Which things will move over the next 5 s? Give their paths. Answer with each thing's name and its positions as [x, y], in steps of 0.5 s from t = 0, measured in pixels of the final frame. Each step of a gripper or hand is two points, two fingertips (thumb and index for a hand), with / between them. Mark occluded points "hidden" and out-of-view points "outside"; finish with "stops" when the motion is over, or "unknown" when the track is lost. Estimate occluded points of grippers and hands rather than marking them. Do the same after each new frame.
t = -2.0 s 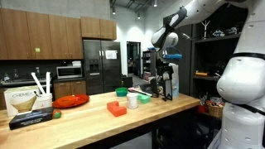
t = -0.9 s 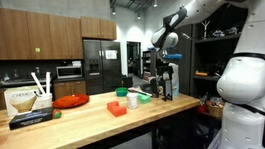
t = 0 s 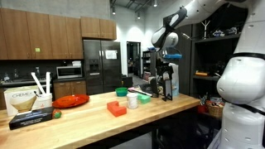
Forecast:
gripper: [171, 80]/[163, 82] [171, 80]/[163, 82] [171, 80]/[163, 82] [171, 80]/[163, 82] [171, 80]/[163, 82] [167, 80]/[160, 81] [161, 79]/[156, 81] [159, 79]/[156, 80] [158, 79]/[155, 81] [159, 82]/[157, 83] [159, 82]/[159, 83]

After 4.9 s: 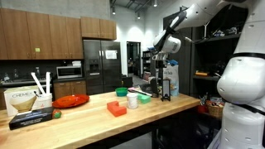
gripper: [159, 82]/[159, 83] [160, 81]/[160, 83] [160, 81]/[160, 83] [157, 80]/[158, 83] [143, 78]/[144, 81] [123, 81]/[122, 85] [126, 76]/[124, 80] [132, 70]/[129, 73] [132, 70]/[128, 72] [132, 71]/[129, 73] [133, 74]/[129, 74]

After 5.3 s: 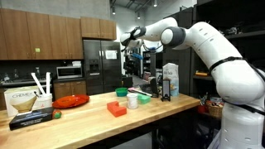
gripper: [131, 75]/[126, 74] [129, 75]/[123, 74] [127, 75]/[122, 74] [127, 75]/[121, 74] [127, 76]/[122, 74] [127, 74]/[122, 74] [131, 76]/[127, 76] [129, 76]/[124, 75] [127, 75]/[121, 74] [130, 77]/[124, 76] [134, 76]/[129, 74]

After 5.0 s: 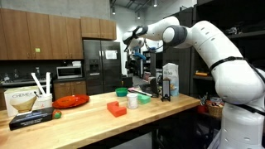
gripper: [134, 76]/[129, 74] [131, 75]/[125, 72] [137, 77]/[130, 72] [146, 80]/[140, 75] [147, 81]/[140, 77] [147, 81]/[140, 77] [147, 81]/[140, 77] [146, 83]/[139, 78] [142, 89]/[136, 88] [151, 93]/[146, 95] [164, 98]/[158, 101]

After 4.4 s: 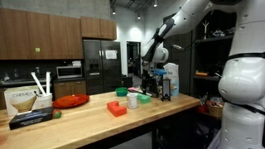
gripper: [149, 92]/[144, 94] [163, 99]/[157, 102] [164, 96]/[158, 98] [157, 88]/[151, 91] [144, 81]/[138, 84] [132, 79]/[127, 83] [135, 82]/[131, 86] [135, 77]/[131, 80] [138, 79]/[133, 82] [149, 84]/[144, 86] [157, 90]/[153, 91]

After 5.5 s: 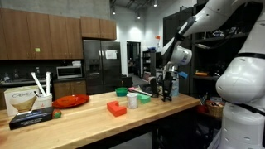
human hand: outside outside outside outside outside [123, 85]/[125, 87] [86, 87]/[86, 90] outside outside outside outside
gripper: [166, 96]/[164, 97] [163, 94]/[162, 95] [162, 96]/[161, 97] [152, 93]/[148, 94] [145, 96]/[141, 100] [150, 95]/[148, 101] [151, 94]/[148, 100] [149, 97]/[144, 101] [147, 92]/[142, 96] [139, 86]/[134, 90] [136, 91]/[131, 95]

